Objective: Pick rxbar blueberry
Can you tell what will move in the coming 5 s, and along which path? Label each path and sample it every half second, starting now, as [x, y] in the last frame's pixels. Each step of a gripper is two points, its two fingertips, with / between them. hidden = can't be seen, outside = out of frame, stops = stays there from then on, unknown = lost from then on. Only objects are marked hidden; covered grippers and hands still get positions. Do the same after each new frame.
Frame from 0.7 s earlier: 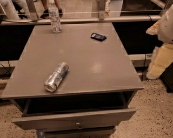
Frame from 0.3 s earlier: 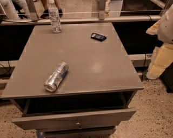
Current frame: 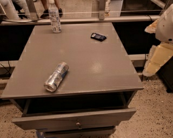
dark blue rxbar snack bar: [99, 37] [99, 37] [99, 37] [99, 37] [99, 37] [99, 37] [99, 37] [99, 37] [99, 37] [98, 36] [96, 34]
robot gripper: [147, 75]/[145, 71] [134, 66]/[133, 62] [123, 56]/[123, 53] [115, 47]/[115, 44] [106, 42]/[108, 39] [101, 41]/[102, 38] [98, 41]/[99, 37] [96, 41]/[99, 36] [97, 39]/[98, 36] [98, 38]/[98, 36] [96, 36]/[96, 33]

